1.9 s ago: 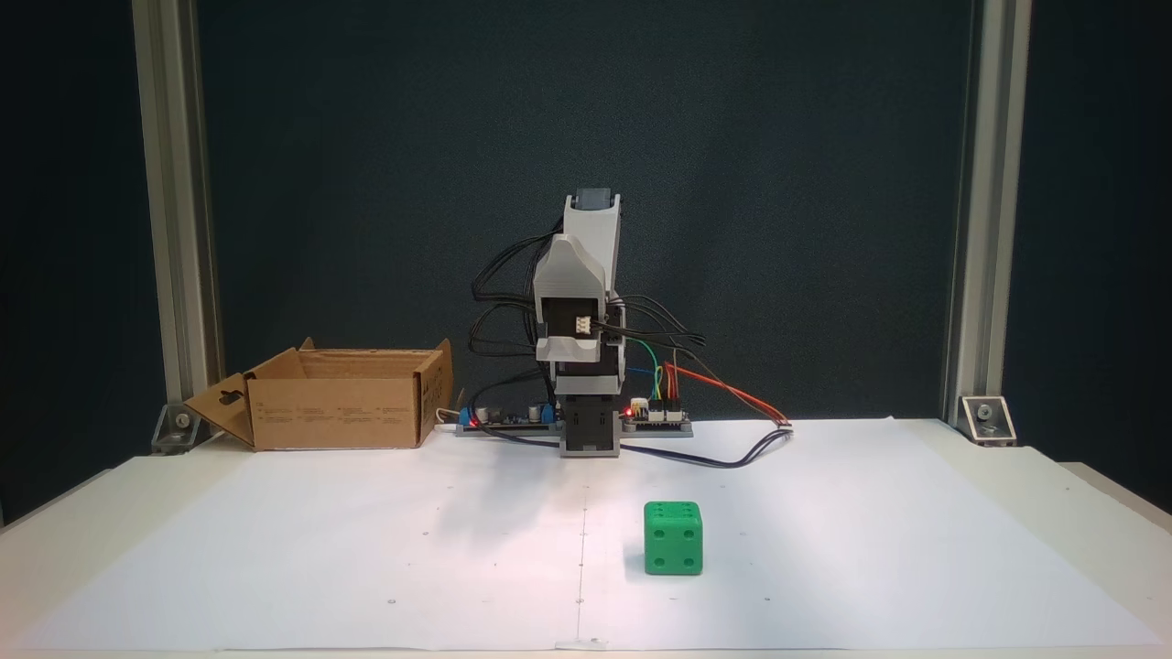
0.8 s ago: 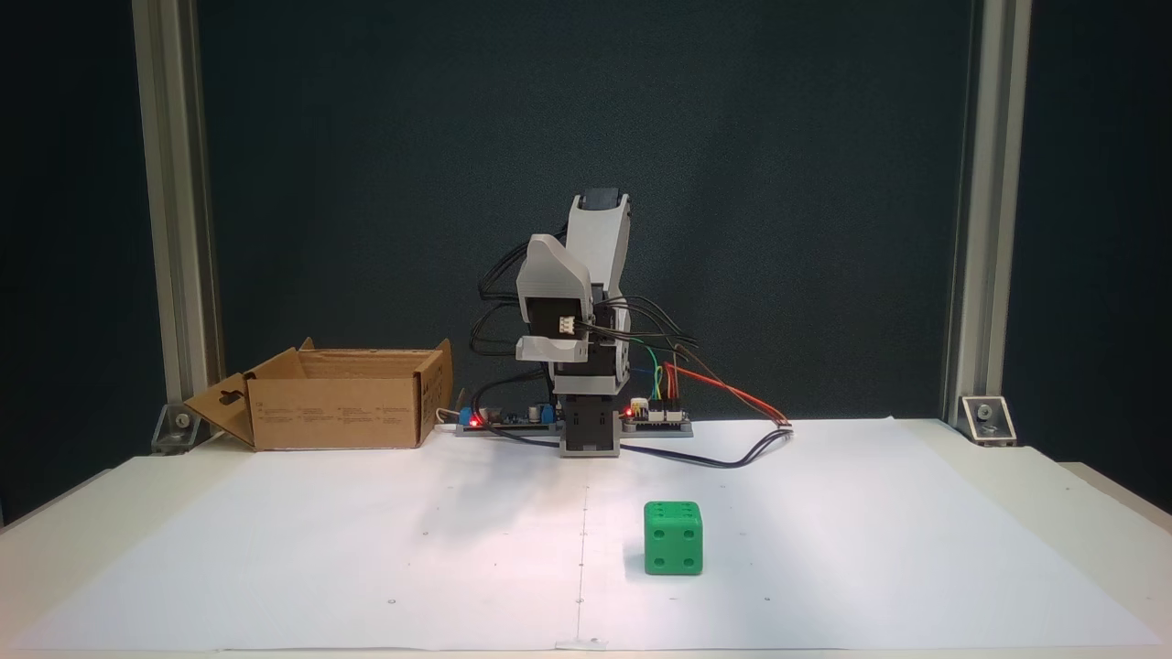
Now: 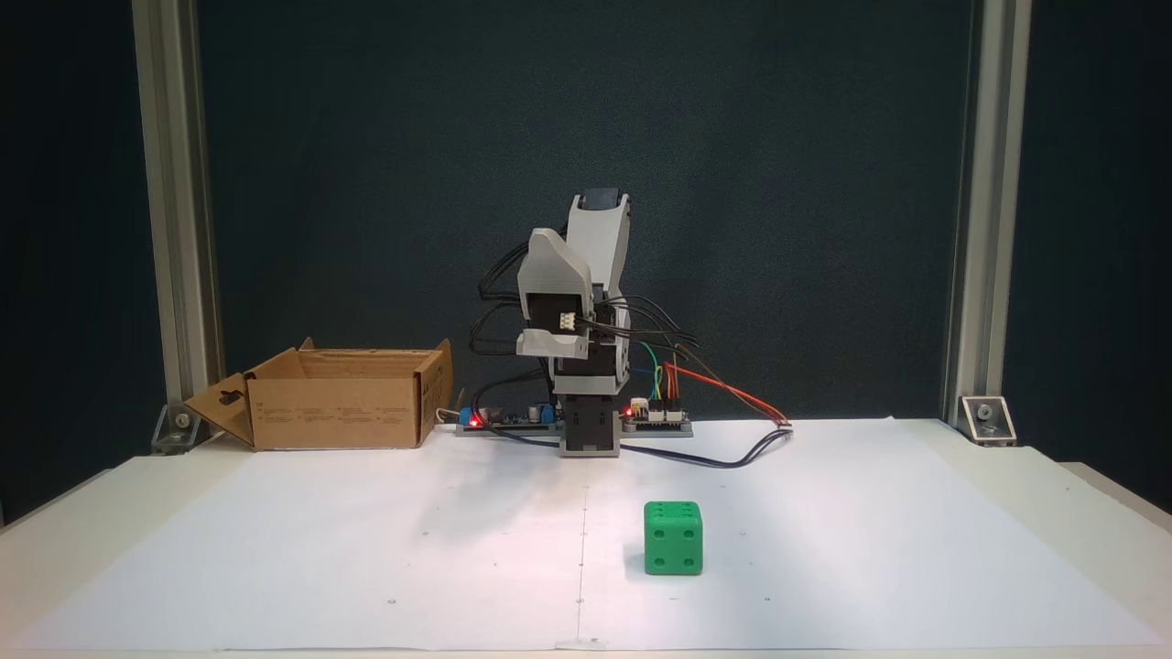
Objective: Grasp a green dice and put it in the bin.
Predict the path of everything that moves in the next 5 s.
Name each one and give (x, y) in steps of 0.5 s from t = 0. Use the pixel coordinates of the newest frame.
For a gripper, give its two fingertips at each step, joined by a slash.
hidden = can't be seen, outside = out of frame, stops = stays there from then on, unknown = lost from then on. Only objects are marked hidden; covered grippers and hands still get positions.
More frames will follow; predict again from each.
gripper: (561, 202)/(553, 271) (561, 202)/(553, 271) (524, 173)/(514, 251) (576, 174)/(580, 262) (619, 281)/(626, 326) (690, 334)/(689, 366) (705, 339)/(710, 367) (720, 405)/(720, 416) (722, 479)/(720, 472) (721, 516)/(719, 505) (724, 543)/(723, 534)

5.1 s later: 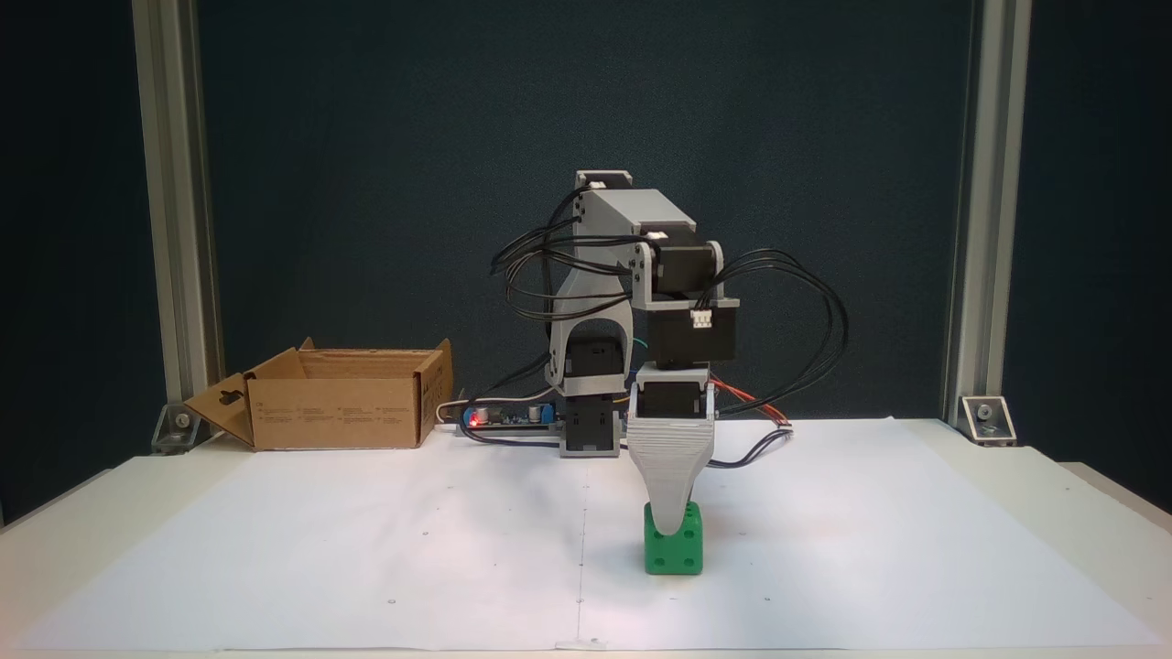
green dice: (672, 538) (672, 538) (672, 538) (671, 537) (667, 535) (646, 401) (575, 322) (477, 339) (379, 357) hidden hidden
gripper: (723, 552)/(722, 541) (719, 584)/(718, 565) (715, 602)/(714, 579) (702, 605)/(705, 583) (704, 601)/(705, 589) (679, 438)/(685, 444) (558, 308)/(578, 325) (261, 266)/(291, 286) (298, 340)/(324, 350) (270, 353)/(315, 367) (235, 147)/(281, 218)

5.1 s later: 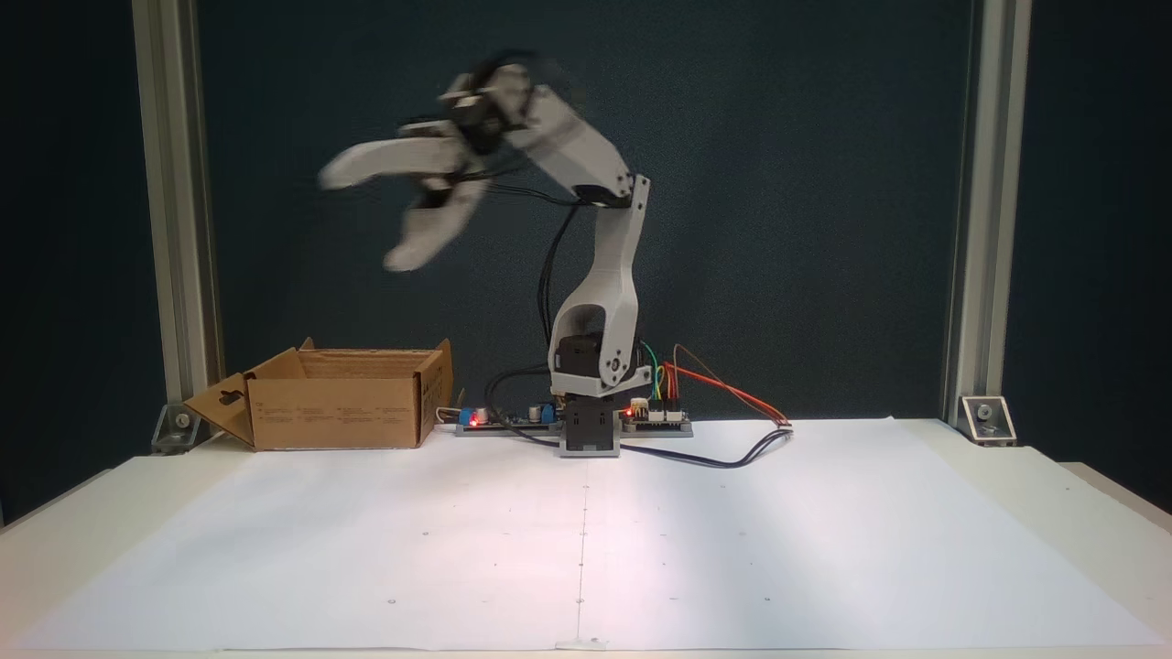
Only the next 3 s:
gripper: (295, 131)/(335, 208) (489, 123)/(496, 212) (548, 51)/(543, 139) (577, 55)/(573, 124) (582, 148)/(578, 209) (583, 191)/(579, 257) (584, 190)/(579, 257)

